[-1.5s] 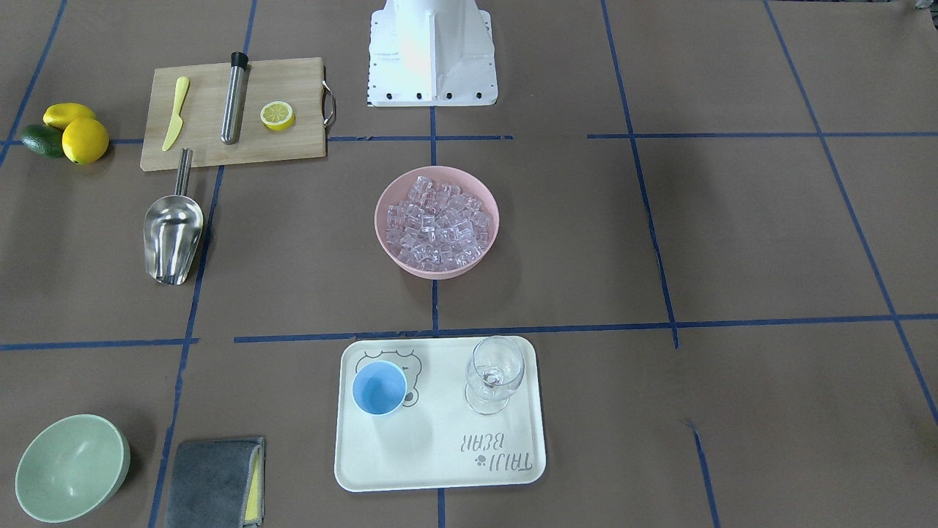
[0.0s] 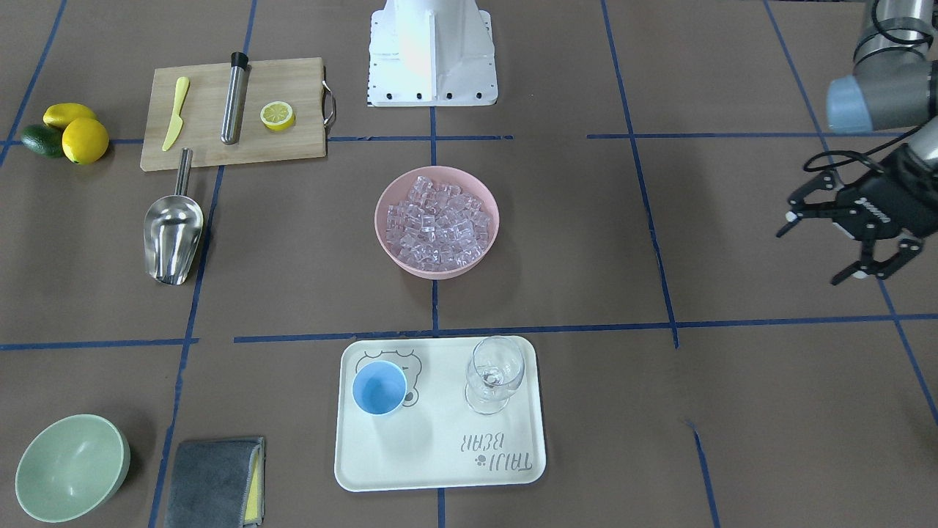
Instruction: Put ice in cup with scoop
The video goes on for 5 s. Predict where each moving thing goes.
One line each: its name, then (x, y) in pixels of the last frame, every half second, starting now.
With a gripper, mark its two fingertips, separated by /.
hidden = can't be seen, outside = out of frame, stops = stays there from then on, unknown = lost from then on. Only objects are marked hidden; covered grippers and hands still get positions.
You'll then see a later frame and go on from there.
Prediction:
metal ice scoop: (173, 230) (173, 230) (173, 230) (173, 230) (173, 230) (173, 230) (173, 230) (173, 230) (177, 229) (181, 227) (198, 215)
robot's left gripper: (840, 280)/(788, 238) (705, 261)/(674, 214) (589, 256)/(571, 212) (524, 247)/(514, 204) (502, 246)/(494, 203) stops
robot's right gripper: outside outside outside (32, 185)/outside (89, 180)/(28, 188) (172, 171)/(117, 170) (209, 172)/(158, 168) (212, 180)/(165, 178) (207, 179)/(177, 178) (203, 175)/(192, 175) (208, 164)/(196, 165)

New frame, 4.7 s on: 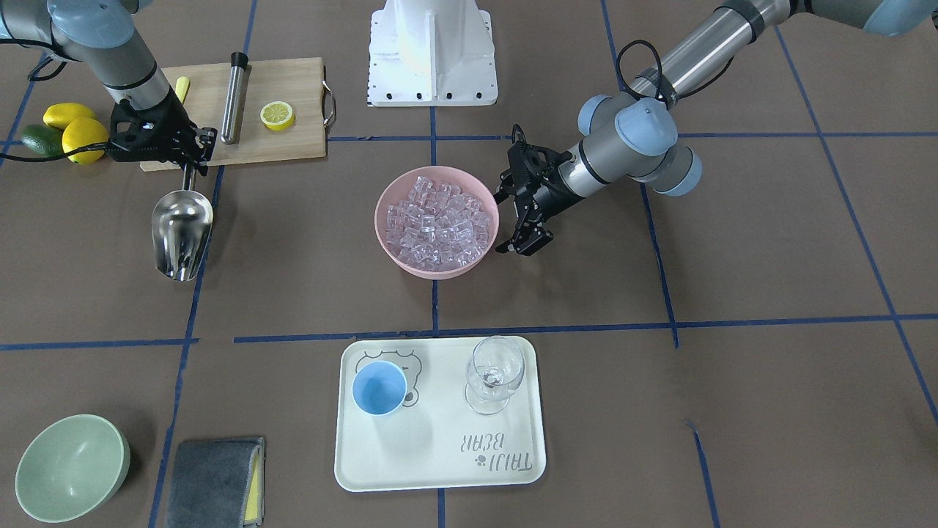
metal ice scoop: (183, 226) (206, 209) (249, 197) (291, 184) (332, 169) (350, 172) (366, 177) (380, 182) (388, 184) (395, 186) (405, 190)
robot's right gripper: (204, 173)/(193, 173) (208, 157)/(196, 159) (219, 153)/(208, 159) (262, 143)/(252, 150) (285, 123)/(275, 129) (287, 112)/(278, 120) (297, 122)/(289, 130) (321, 134)/(314, 142) (321, 129)/(314, 137) (326, 130)/(319, 138) (352, 147)/(345, 154)

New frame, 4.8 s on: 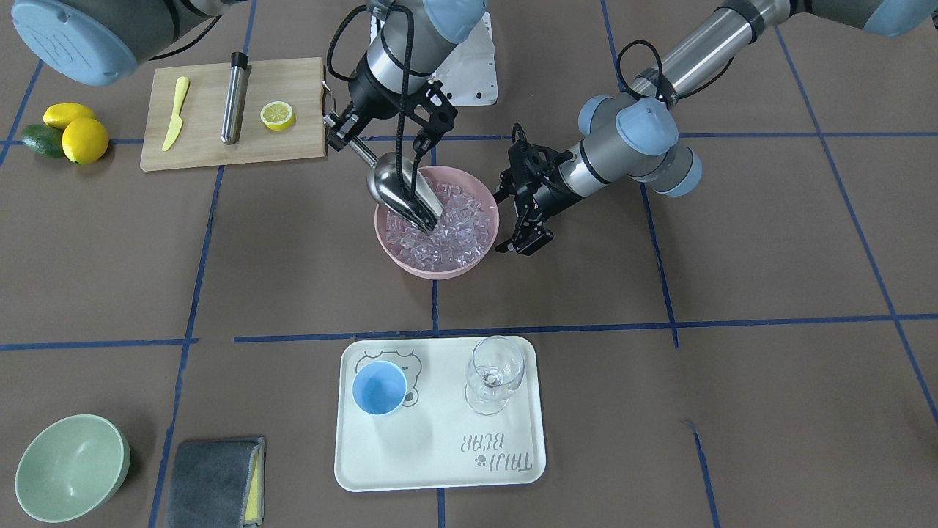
metal ice scoop: (400, 188) (414, 195) (429, 202) (437, 207) (437, 208) (430, 206) (425, 204) (407, 213) (380, 242) (352, 281) (324, 321)
small portion of clear ice cubes: (451, 229) (460, 230) (468, 231) (474, 233) (473, 233) (464, 229) (458, 224) (432, 230) (398, 256) (365, 293) (332, 329)
robot's right gripper: (341, 138)/(334, 146) (362, 157)/(355, 165) (369, 163)/(363, 171) (374, 173)/(368, 181) (369, 178)/(363, 186) (366, 186)/(360, 193) (367, 181)/(360, 189) (362, 185)/(354, 193) (321, 198)/(310, 205) (294, 235)/(282, 242) (264, 258)/(251, 267)

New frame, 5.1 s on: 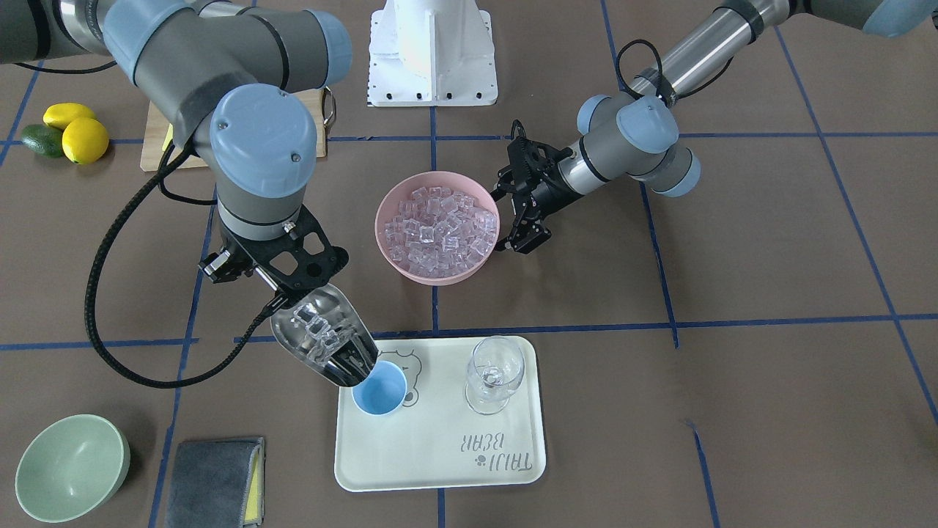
metal ice scoop: (318, 329) (314, 336) (310, 343) (308, 346) (309, 346) (269, 325) (202, 290) (135, 255) (101, 227) (121, 227) (141, 227)
small portion of clear ice cubes: (325, 336) (344, 358) (362, 381) (374, 392) stops
robot's right gripper: (260, 262)/(247, 270) (242, 267)/(229, 277) (239, 265)/(227, 276) (237, 267)/(224, 277) (237, 266)/(225, 277) (230, 266)/(215, 276) (208, 249)/(190, 254) (153, 177)/(135, 179) (125, 139)/(109, 140) (140, 153)/(126, 153) (170, 165)/(158, 165)

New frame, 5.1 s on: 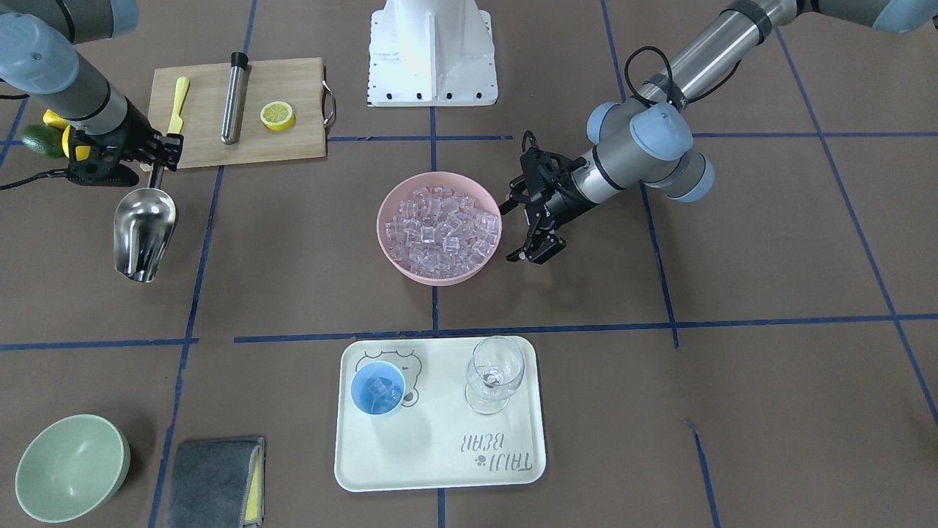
metal ice scoop: (145, 227) (156, 230) (166, 233) stops
robot's left gripper: (510, 260)/(499, 216) (511, 260)/(500, 217) (511, 260)/(500, 217) (510, 260)/(500, 216) (511, 260)/(500, 217) (514, 262)/(503, 219) (531, 274)/(516, 229) (622, 314)/(592, 269) (821, 332)/(765, 290) outside/(933, 283) outside
robot's right gripper: (175, 166)/(163, 166) (183, 170)/(172, 170) (191, 175)/(179, 175) (199, 176)/(168, 175) (194, 190)/(141, 189) (91, 202)/(27, 207) outside outside outside outside outside

